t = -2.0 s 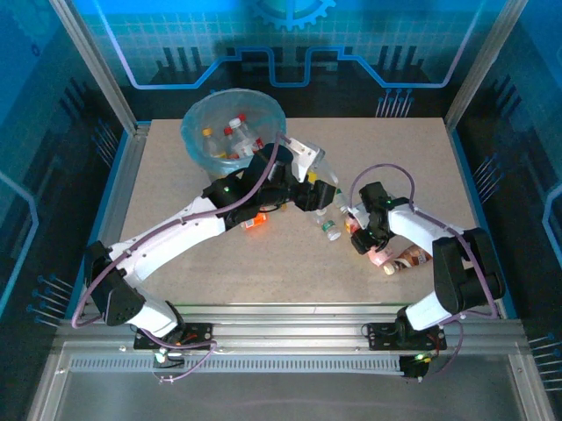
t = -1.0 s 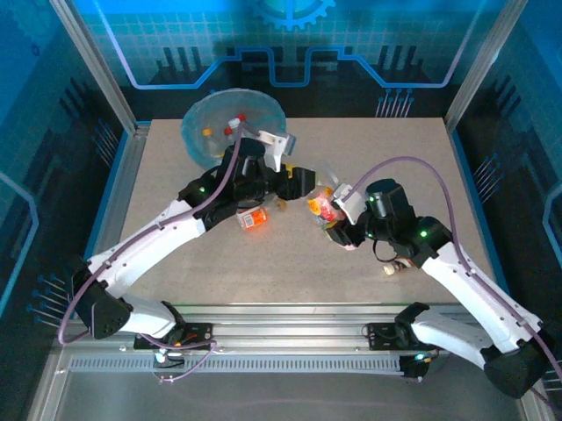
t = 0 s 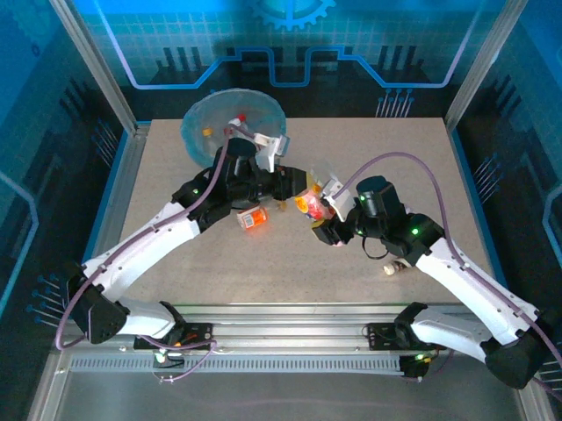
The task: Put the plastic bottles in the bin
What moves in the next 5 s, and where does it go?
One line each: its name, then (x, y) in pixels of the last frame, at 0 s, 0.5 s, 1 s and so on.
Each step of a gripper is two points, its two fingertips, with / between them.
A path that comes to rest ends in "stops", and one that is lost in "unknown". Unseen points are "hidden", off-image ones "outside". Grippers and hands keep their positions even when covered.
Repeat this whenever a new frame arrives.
bottle with pink and yellow label: (318, 213) (288, 189) (259, 165) (229, 140) hidden hidden hidden hidden hidden hidden hidden
robot's left gripper: (303, 176)/(309, 177) (239, 92)/(249, 92) (218, 85)/(228, 86) (224, 117)/(233, 118) (232, 142)/(240, 144) (227, 138)/(247, 140) (206, 102)/(232, 105) (269, 140)/(293, 154) (294, 165)/(316, 181) (294, 164)/(315, 181) (283, 163)/(306, 179)
robot's right gripper: (314, 224)/(327, 207) (316, 208)/(343, 182) (319, 209)/(347, 183) (314, 215)/(340, 189) (309, 218)/(334, 192) (311, 219)/(336, 193) (344, 196)/(380, 187) (410, 223)/(436, 247) (396, 244)/(417, 269) (395, 245)/(409, 263) (394, 248)/(405, 262)

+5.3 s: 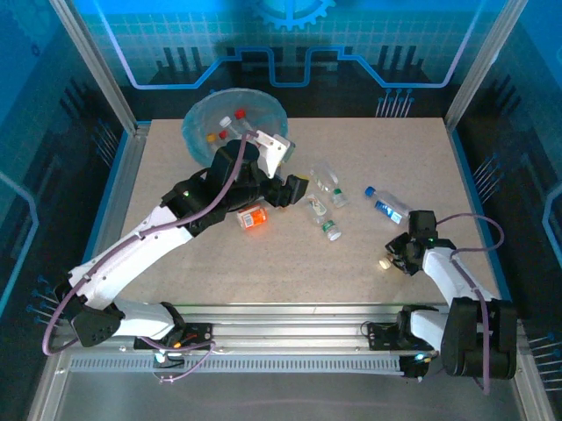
brown bottle with cream cap: (406, 251) (414, 227) (358, 182) (312, 192) (307, 191) (270, 144) (241, 92) (252, 129) hidden hidden hidden
robot's left gripper: (281, 163)/(305, 179) (277, 158)/(305, 177) (277, 150)/(302, 162) (299, 165)/(314, 173) (310, 173)/(319, 179) (254, 113)/(270, 116) (233, 74)/(250, 73) (247, 118)/(263, 118) (243, 120)/(264, 120) (243, 114)/(262, 114) (221, 115)/(242, 118)
robot's right gripper: (392, 249)/(401, 260) (399, 233)/(405, 240) (347, 197)/(354, 198) (306, 213)/(312, 208) (299, 215)/(311, 204) (304, 206)/(331, 190) (297, 192)/(326, 175) (299, 200)/(328, 181) (301, 203)/(330, 184) (303, 202)/(334, 186) (319, 205)/(347, 193)

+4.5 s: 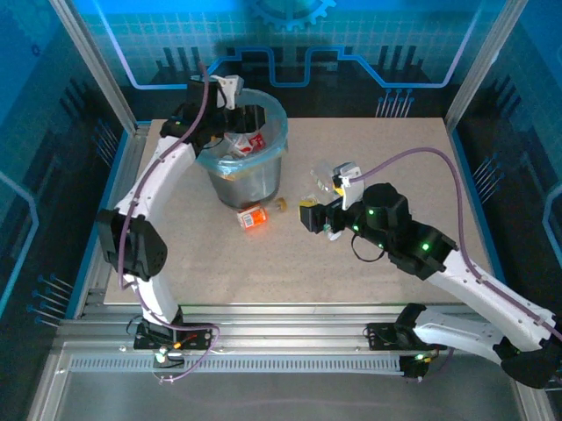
clear tea bottle with green neck label: (321, 216) (321, 216) (321, 216) (321, 216) (324, 207) (326, 198) (326, 188) (318, 188) (288, 156) (244, 102) (223, 90)
robot's left gripper: (243, 114)/(262, 114) (221, 114)/(242, 117) (245, 188)/(263, 196) (240, 205)/(259, 211) (237, 206)/(256, 211) (237, 193)/(257, 199) (280, 166)/(299, 173) (309, 168)/(324, 176) (312, 170)/(322, 174) (248, 103)/(263, 105) (208, 78)/(228, 79)
robot's right gripper: (303, 202)/(334, 186) (318, 204)/(347, 193) (319, 213)/(343, 204) (312, 227)/(334, 218) (312, 225)/(327, 219) (316, 213)/(331, 207) (317, 200)/(332, 192) (306, 204)/(320, 194) (304, 204)/(319, 193) (311, 203)/(342, 186) (323, 202)/(357, 186)

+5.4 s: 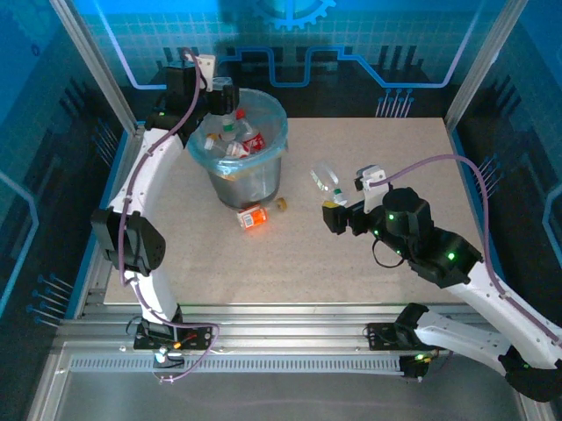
clear tea bottle with green neck label: (225, 106) (229, 129) (241, 132) (253, 135) stops
water bottle with blue cap and label: hidden hidden hidden hidden hidden hidden (392, 202) (366, 202) (335, 202) (316, 205) (308, 202)
robot's left gripper: (206, 88)/(232, 91) (208, 91)/(230, 93) (221, 125)/(236, 127) (219, 113)/(236, 114) (248, 138)/(269, 146) (260, 187)/(277, 195) (257, 184)/(275, 193) (257, 168)/(277, 175) (284, 164)/(299, 169) (296, 170)/(307, 177) (304, 178)/(308, 181)
robot's right gripper: (328, 202)/(362, 187) (328, 203)/(362, 187) (327, 206)/(361, 190) (338, 199)/(373, 188) (394, 205)/(427, 206) (383, 205)/(413, 202) (384, 210)/(401, 209) (373, 204)/(389, 203) (332, 212)/(343, 203) (316, 223)/(325, 211) (311, 226)/(321, 212)

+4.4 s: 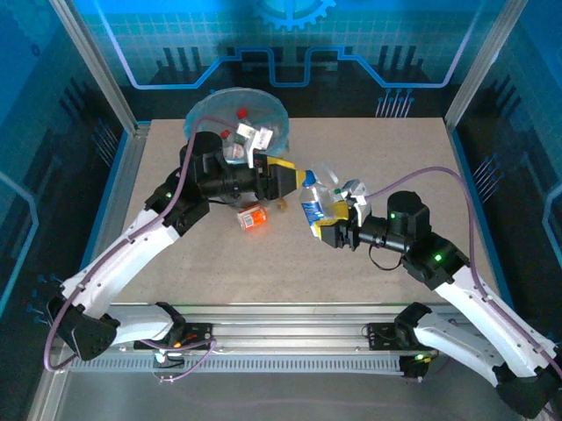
water bottle with blue cap and label: (317, 205) (310, 203) (288, 179) (234, 112) (226, 115) (226, 121) (227, 123) (230, 125) (232, 127) (235, 130) (236, 132)
robot's left gripper: (294, 167)/(305, 174) (305, 179)/(309, 182) (277, 147)/(284, 150) (203, 69)/(214, 69) (218, 92)/(227, 94) (218, 98)/(226, 99) (217, 102)/(230, 103) (220, 104)/(243, 104) (216, 97)/(238, 98) (231, 114)/(242, 113) (223, 117)/(238, 117)
robot's right gripper: (317, 222)/(326, 211) (312, 226)/(321, 213) (307, 211)/(331, 188) (315, 203)/(344, 182) (322, 204)/(352, 184) (324, 209)/(354, 189) (324, 213)/(354, 193) (323, 212)/(353, 193) (316, 206)/(348, 192) (314, 205)/(345, 194) (317, 208)/(348, 197)

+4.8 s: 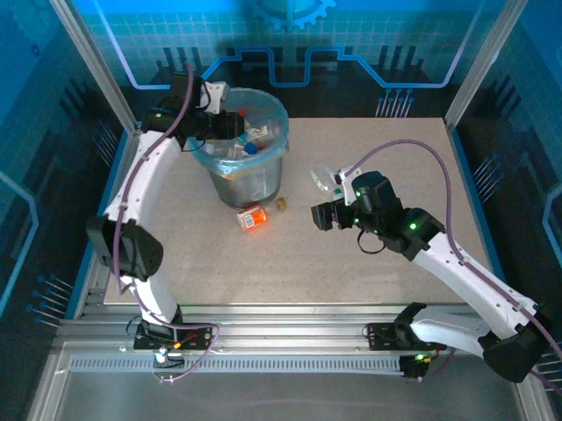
clear bottle with white cap and dark green band: (328, 182) (327, 183) (327, 183) (328, 183) (332, 179) (337, 175) (313, 185) (294, 194) (285, 197) (278, 192) (256, 168)
robot's left gripper: (230, 126)/(242, 126) (225, 136)/(241, 138) (235, 179)/(251, 188) (235, 180)/(251, 189) (235, 179)/(251, 187) (243, 159)/(261, 164) (284, 173)/(296, 180) (292, 178)/(302, 186) (294, 175)/(300, 185) (288, 172)/(294, 186) (267, 152)/(281, 161)
robot's right gripper: (318, 207)/(349, 196) (319, 193)/(351, 183) (320, 190)/(348, 181) (324, 204)/(341, 199) (331, 207)/(340, 204) (338, 206)/(347, 203) (316, 219)/(322, 211) (301, 234)/(305, 225) (296, 235)/(299, 224) (295, 234)/(304, 208) (306, 213)/(328, 191)

